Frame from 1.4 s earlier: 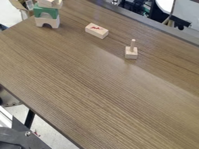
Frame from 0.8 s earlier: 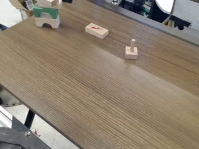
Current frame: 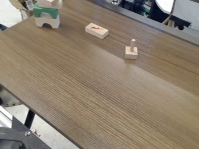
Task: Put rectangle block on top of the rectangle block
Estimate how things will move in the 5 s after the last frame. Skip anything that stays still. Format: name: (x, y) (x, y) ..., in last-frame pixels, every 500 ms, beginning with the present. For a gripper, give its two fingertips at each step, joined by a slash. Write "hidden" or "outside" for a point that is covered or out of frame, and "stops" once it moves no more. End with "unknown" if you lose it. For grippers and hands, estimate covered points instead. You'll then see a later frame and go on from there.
rectangular wooden block with red scribble: (46, 1) (46, 1) (46, 1) (46, 1) (48, 1) (48, 0) hidden (89, 0) (94, 4) (96, 13) (96, 19)
black robot gripper: outside outside outside (40, 1)/(53, 0) (41, 0)/(51, 0) outside outside outside (91, 7)/(98, 1) (91, 14)/(98, 7) (90, 20)/(98, 13)

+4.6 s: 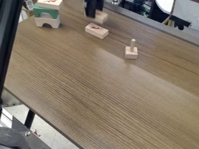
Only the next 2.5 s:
rectangular wooden block with red scribble: (96, 16) (95, 20) (95, 22) (96, 23) (95, 25) (94, 26)
black robot gripper: (90, 16)/(99, 10) (90, 21)/(98, 14) (90, 24)/(98, 17) (90, 25)/(98, 18) (89, 27)/(98, 20) (87, 28)/(97, 21)

